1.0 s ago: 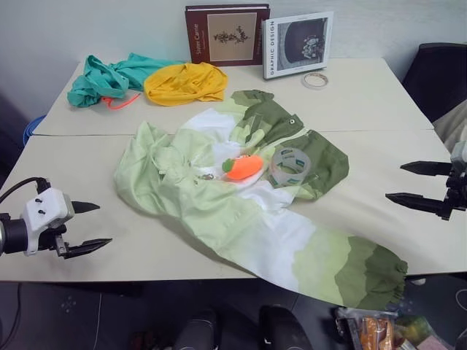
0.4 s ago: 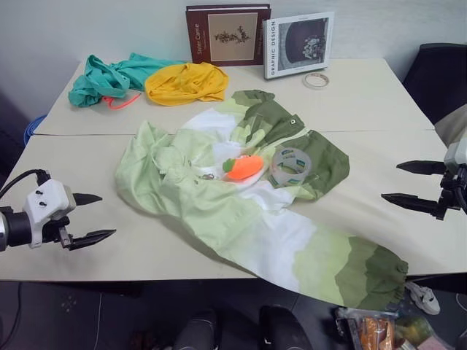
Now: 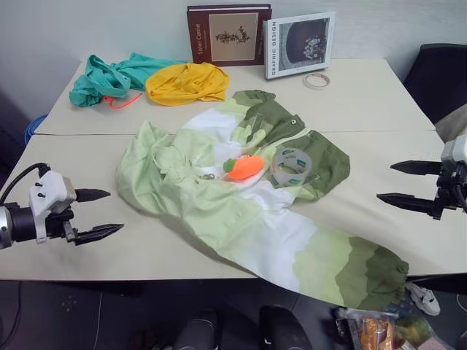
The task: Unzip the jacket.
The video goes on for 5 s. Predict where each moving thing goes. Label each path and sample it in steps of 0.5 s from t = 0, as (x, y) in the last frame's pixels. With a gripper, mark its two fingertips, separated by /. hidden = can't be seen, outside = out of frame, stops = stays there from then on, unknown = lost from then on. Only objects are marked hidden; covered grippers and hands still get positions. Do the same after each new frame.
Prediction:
green and white jacket: (247, 193) (247, 193) (247, 193) (247, 193) (247, 193) (247, 193) (247, 193) (241, 194) (235, 204) (231, 210) (231, 211)
clear packing tape roll: (290, 167) (290, 167) (292, 166) (320, 168) (436, 202) (433, 203) (433, 203) (423, 201) hidden (437, 209) (438, 209)
orange plush carrot zipper charm: (244, 167) (244, 167) (244, 167) (244, 167) (244, 167) (244, 167) (244, 167) (239, 168) (239, 187) (233, 209) (234, 209)
left gripper: (111, 194)/(124, 225) (192, 168)/(194, 207) (229, 164)/(225, 203) (235, 169)/(230, 208) (237, 189)/(228, 229) (220, 197)/(206, 236) (207, 223)/(190, 248) (186, 234)/(186, 240) (152, 234)/(150, 240) (144, 231)/(137, 246) (160, 226)/(145, 254)
right gripper: (390, 167)/(377, 196) (322, 163)/(318, 186) (299, 161)/(297, 181) (315, 169)/(309, 183) (431, 197)/(422, 207) (442, 160)/(412, 186) (339, 163)/(341, 195) (332, 172)/(333, 181) (350, 246)/(350, 252) (338, 277)/(341, 299) (324, 241)/(330, 281)

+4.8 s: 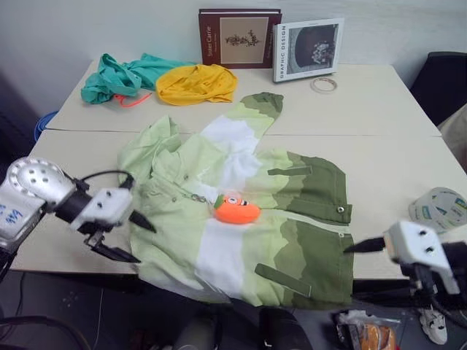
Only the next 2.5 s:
orange plush carrot zipper charm: (236, 210) (232, 208) (227, 206) (241, 207) (367, 208) (416, 188)
left gripper: (156, 232)/(141, 262) (165, 217)/(152, 242) (174, 202)/(163, 222) (180, 194)/(172, 212) (180, 193)/(172, 212) (176, 196)/(169, 215)
right gripper: (343, 251)/(351, 295) (296, 227)/(299, 259) (249, 204)/(248, 222) (249, 200)/(247, 206) (378, 201)/(378, 205) (426, 183)/(427, 186)

